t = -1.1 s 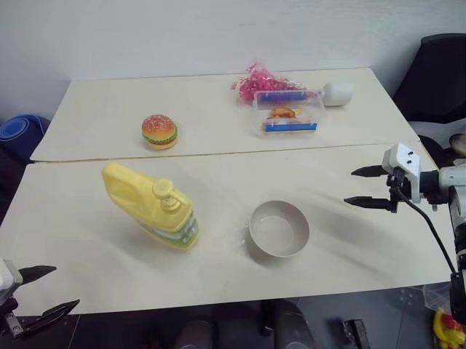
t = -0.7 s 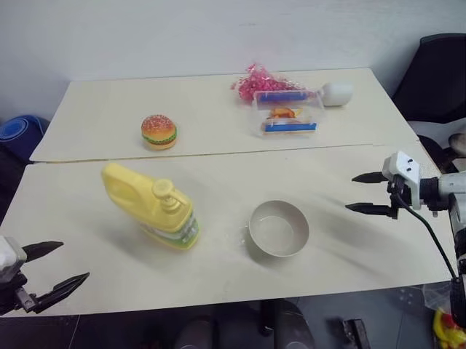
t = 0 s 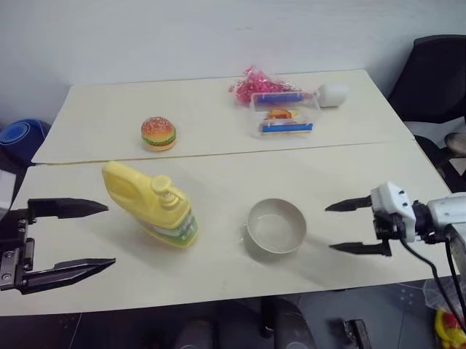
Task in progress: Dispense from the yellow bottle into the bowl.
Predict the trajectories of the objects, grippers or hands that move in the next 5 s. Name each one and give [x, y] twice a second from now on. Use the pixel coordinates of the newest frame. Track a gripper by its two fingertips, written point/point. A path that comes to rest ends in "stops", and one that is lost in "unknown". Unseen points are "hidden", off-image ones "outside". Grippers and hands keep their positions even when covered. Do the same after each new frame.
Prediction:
beige bowl: [276, 227] [272, 227] [271, 227] [265, 215] [244, 200] [219, 196] [216, 196] [222, 212] [224, 228] [237, 197] [239, 181]
yellow pump bottle: [154, 207] [147, 209] [146, 209] stops
left gripper: [109, 209]/[116, 260] [149, 243]/[139, 308] [159, 243]/[148, 308] [143, 200]/[141, 260] [125, 157]/[130, 194] [143, 171]/[144, 180] [153, 169]/[153, 173] [156, 169]/[155, 174] [157, 171]/[157, 175] [158, 170]/[157, 174] [161, 164]/[160, 169]
right gripper: [325, 209]/[329, 246] [283, 236]/[289, 265] [266, 246]/[268, 259] [263, 238]/[262, 245] [246, 225]/[246, 233] [228, 224]/[229, 233] [229, 226]/[232, 233] [238, 242]/[242, 248] [240, 256]/[244, 261] [244, 220]/[243, 229] [243, 201]/[238, 214]

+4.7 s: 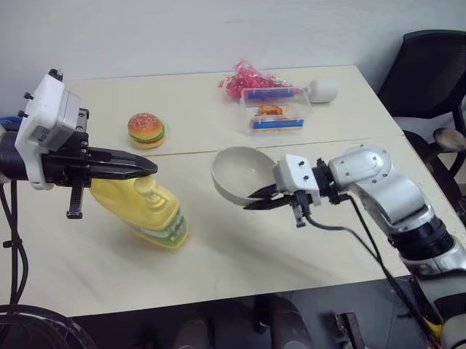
beige bowl: [245, 176] [234, 184] [225, 202] [219, 211] [217, 212] [217, 216] [211, 220] [206, 221] [203, 221] [213, 215] [244, 197]
left gripper: [158, 167]/[157, 171] [163, 163]/[162, 167] [164, 161]/[163, 166] [154, 172]/[153, 177] [150, 179]/[149, 184] [154, 178]/[152, 183] [154, 177]/[153, 182] [155, 180]/[153, 185] [155, 187]/[154, 192] [147, 181]/[146, 196] [128, 157]/[127, 199]
right gripper: [248, 196]/[243, 209] [240, 204]/[235, 217] [236, 227]/[235, 239] [235, 239]/[237, 249] [234, 241]/[237, 249] [233, 247]/[237, 253] [227, 252]/[232, 257] [224, 253]/[229, 258] [222, 253]/[227, 258] [229, 244]/[232, 250] [252, 221]/[251, 229]

